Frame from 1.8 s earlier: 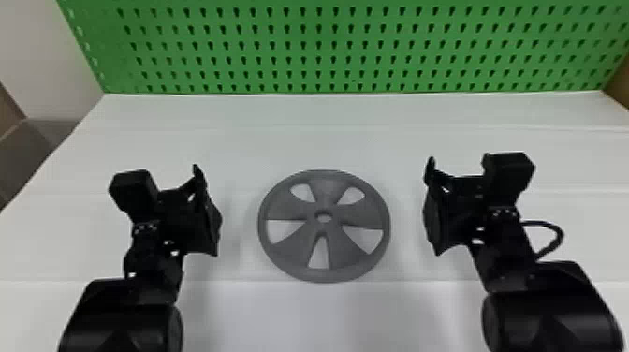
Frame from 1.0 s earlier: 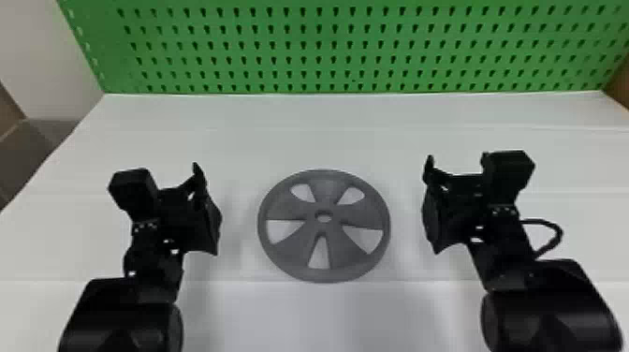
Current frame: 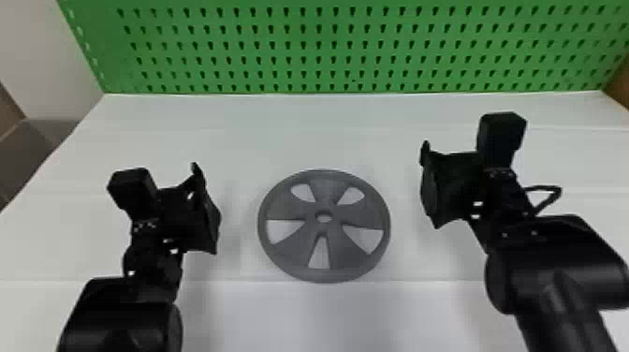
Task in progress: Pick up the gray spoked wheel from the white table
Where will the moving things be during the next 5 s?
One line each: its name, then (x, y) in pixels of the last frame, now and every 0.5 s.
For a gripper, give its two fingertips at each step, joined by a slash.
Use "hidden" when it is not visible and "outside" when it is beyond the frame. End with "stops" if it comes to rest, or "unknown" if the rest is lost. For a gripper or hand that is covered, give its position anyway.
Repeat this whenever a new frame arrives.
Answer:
robot's left gripper: (152, 172)/(197, 165) (155, 172)/(200, 166) (160, 170)/(205, 165) (164, 167)/(208, 163) (168, 161)/(213, 159) (169, 156)/(214, 156) (171, 152)/(216, 152) (170, 153)/(215, 153) (166, 153)/(212, 152) stops
robot's right gripper: (428, 143)/(477, 140) (422, 113)/(470, 107) (425, 91)/(473, 83) (420, 99)/(465, 92) (412, 122)/(453, 112) (421, 156)/(462, 146) (417, 170)/(457, 161) (414, 176)/(453, 167) (406, 181)/(444, 171) (399, 198)/(441, 190) (377, 200)/(422, 203)

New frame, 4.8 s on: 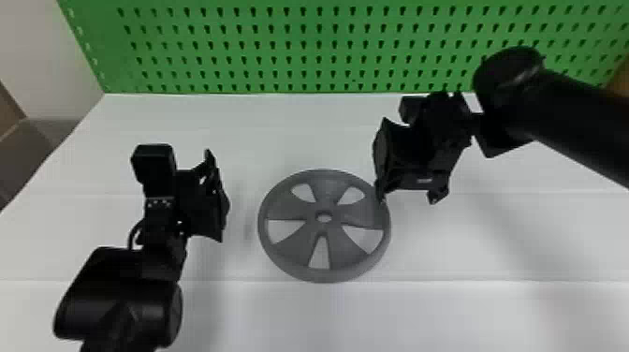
robot's left gripper: (165, 153)/(209, 152) (163, 152)/(207, 152) (163, 150)/(206, 151) (159, 150)/(203, 151) (157, 146)/(201, 147) (155, 145)/(199, 146) (154, 143)/(198, 144) (154, 140)/(199, 142) stops
robot's right gripper: (383, 203)/(428, 202) (373, 201)/(419, 206) (374, 207)/(419, 217) (370, 227)/(416, 238) (367, 224)/(411, 235) (361, 233)/(404, 245) (360, 234)/(401, 247) (364, 238)/(398, 249) (374, 242)/(388, 247) (379, 245)/(384, 246) (380, 244)/(385, 246)

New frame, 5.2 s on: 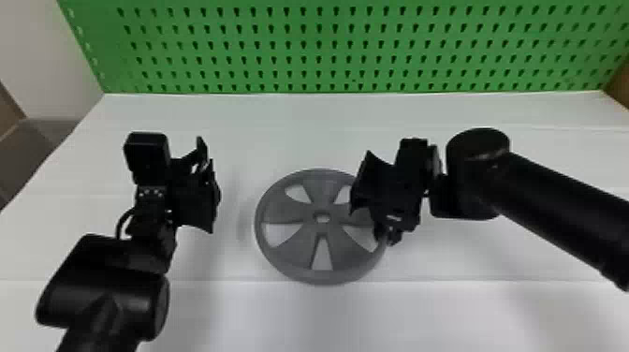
gray spoked wheel: (321, 225) (330, 209) (338, 196) (347, 186) (364, 144) (378, 99) (390, 70) (398, 57) (395, 72) (392, 93) (387, 112)
robot's right gripper: (382, 242)/(387, 244) (394, 218)/(399, 219) (402, 212)/(407, 214) (408, 201)/(413, 203) (426, 156)/(431, 157) (442, 110)/(447, 111) (455, 74)/(461, 75) (463, 65)/(469, 66) (465, 81)/(470, 82) (462, 101)/(468, 101) (456, 120)/(462, 121)

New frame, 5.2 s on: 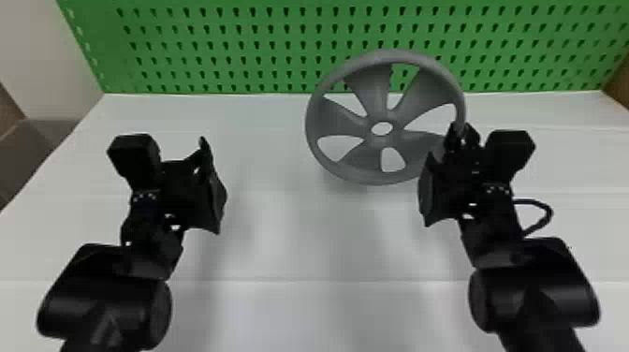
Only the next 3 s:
gray spoked wheel: (385, 118) (386, 125) (386, 125) (386, 127) (384, 129) stops

